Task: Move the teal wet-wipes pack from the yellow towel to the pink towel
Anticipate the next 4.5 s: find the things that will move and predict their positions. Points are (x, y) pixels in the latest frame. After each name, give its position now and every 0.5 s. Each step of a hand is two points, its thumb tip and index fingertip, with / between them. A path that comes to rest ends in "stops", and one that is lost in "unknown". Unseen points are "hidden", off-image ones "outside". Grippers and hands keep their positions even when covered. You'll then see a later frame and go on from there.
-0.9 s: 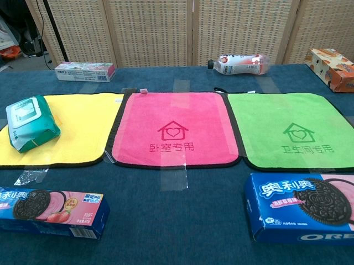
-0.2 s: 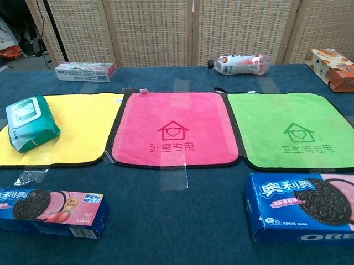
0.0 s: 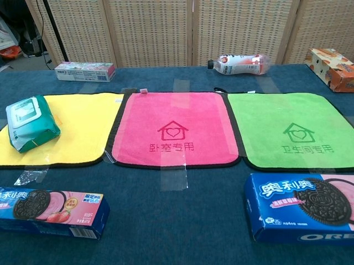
teal wet-wipes pack: (32, 124) (32, 124) (36, 124) (52, 125) (79, 124) (106, 126) (133, 130) (145, 132) stops
five-fingered robot hand: outside outside (9, 107)/(22, 94) (37, 106)/(44, 93) (74, 103)/(76, 88) (108, 103)/(108, 86) (143, 107)/(142, 86) (168, 104)/(165, 81) (138, 70)/(128, 30) outside

